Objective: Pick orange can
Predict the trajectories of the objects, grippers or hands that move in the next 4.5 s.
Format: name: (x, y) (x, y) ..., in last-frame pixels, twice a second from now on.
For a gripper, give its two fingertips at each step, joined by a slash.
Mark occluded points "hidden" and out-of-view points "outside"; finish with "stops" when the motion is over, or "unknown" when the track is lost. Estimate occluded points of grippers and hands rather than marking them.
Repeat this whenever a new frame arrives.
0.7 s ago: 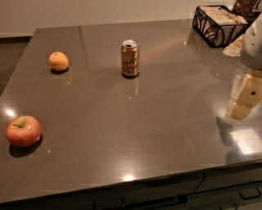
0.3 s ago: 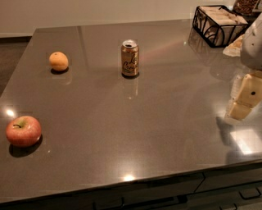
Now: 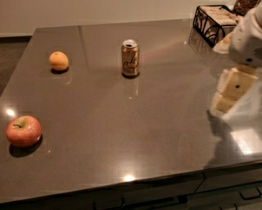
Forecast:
orange LaCroix can: (130, 59) (130, 59) (130, 59) (130, 59) (130, 59) (130, 59) (130, 59) (129, 59) (128, 53) (126, 43)
robot gripper: (215, 114)/(220, 89) (178, 96)/(184, 74) (149, 83)/(157, 63) (128, 76)/(138, 56) (114, 72)/(127, 52) (112, 69)/(125, 50) (114, 64)/(125, 49) (118, 58)/(125, 48) (118, 51)/(124, 41) (116, 42)/(122, 32)

